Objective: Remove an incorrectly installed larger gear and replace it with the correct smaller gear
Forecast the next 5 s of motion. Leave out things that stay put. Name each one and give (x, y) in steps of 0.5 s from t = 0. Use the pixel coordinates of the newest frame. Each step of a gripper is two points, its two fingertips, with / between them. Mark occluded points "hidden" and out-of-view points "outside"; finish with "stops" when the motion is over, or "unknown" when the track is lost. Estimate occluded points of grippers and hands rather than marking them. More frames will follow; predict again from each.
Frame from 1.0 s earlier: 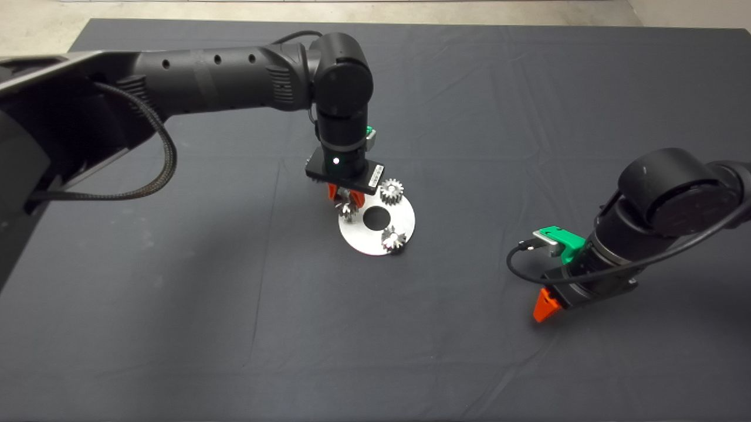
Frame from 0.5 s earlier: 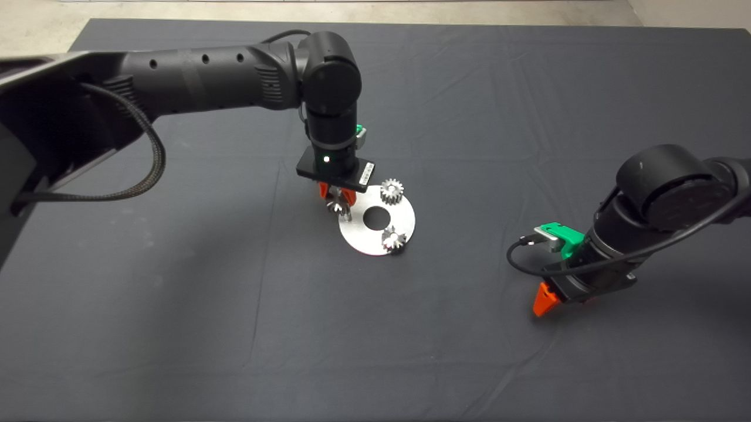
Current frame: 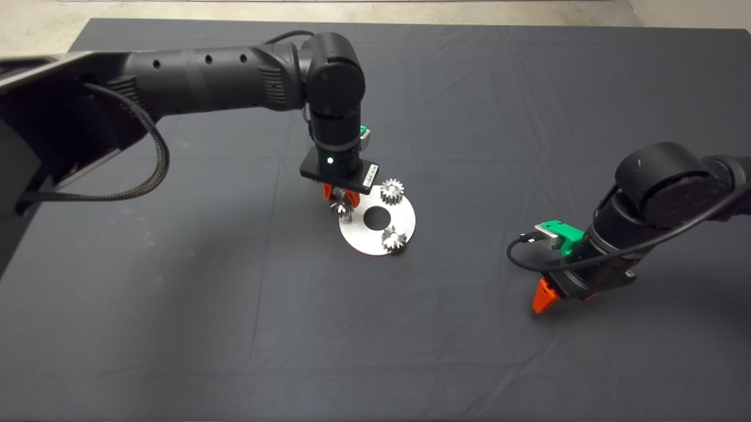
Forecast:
right gripper: (537, 313)/(587, 300) (537, 312)/(587, 299) (539, 311)/(588, 298) (541, 310)/(590, 298) (540, 310)/(590, 298) (539, 310)/(589, 297) (538, 308)/(587, 295) (536, 306)/(586, 293) (535, 304)/(585, 291) (533, 303)/(583, 290) (528, 300)/(577, 287)

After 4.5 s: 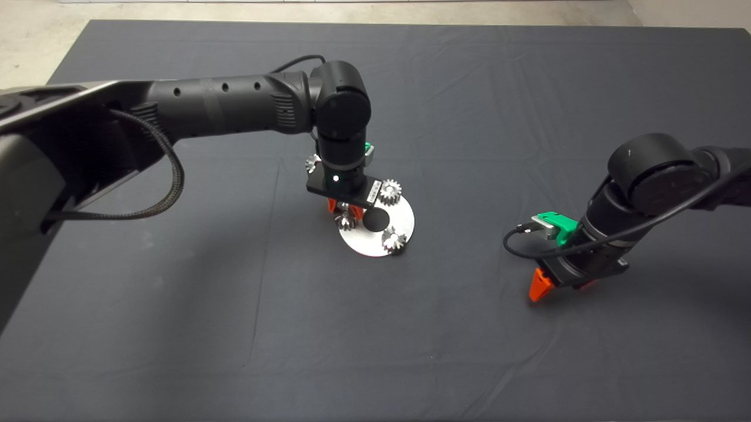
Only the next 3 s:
left gripper: (332, 213)/(358, 220) (326, 204)/(356, 212) (320, 194)/(355, 203) (313, 188)/(352, 197) (291, 223)/(328, 232) (268, 258)/(305, 267) (249, 288)/(285, 298)
right gripper: (533, 302)/(583, 290) (527, 300)/(577, 286) (522, 298)/(570, 283) (518, 294)/(566, 279) (549, 280)/(583, 268) (579, 265)/(600, 256) (606, 252)/(615, 246)

